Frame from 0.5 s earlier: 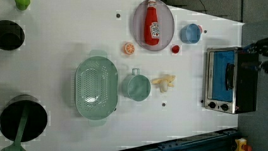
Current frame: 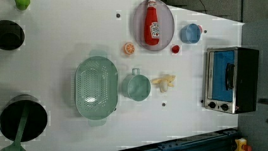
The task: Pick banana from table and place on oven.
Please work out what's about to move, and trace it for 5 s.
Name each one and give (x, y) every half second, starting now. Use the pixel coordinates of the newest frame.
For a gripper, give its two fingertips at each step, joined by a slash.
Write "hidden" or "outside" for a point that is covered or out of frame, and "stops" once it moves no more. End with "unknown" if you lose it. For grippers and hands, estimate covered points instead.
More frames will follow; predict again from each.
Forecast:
peeled toy banana: (164, 82) (164, 82) (164, 82) (164, 82) (164, 82) (165, 83) (176, 77) (205, 69) (255, 64) (266, 73) (263, 85)
black two-finger gripper: outside outside outside (179, 69)/(189, 83) (163, 76)/(173, 88) (157, 81)/(168, 90) (168, 79)/(177, 84) (195, 71)/(205, 78) (245, 62)/(253, 70) outside (259, 81)/(266, 90)

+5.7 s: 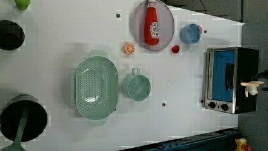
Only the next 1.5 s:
black two-finger gripper: (252, 78)/(262, 89) outside outside (229, 63)/(239, 81)

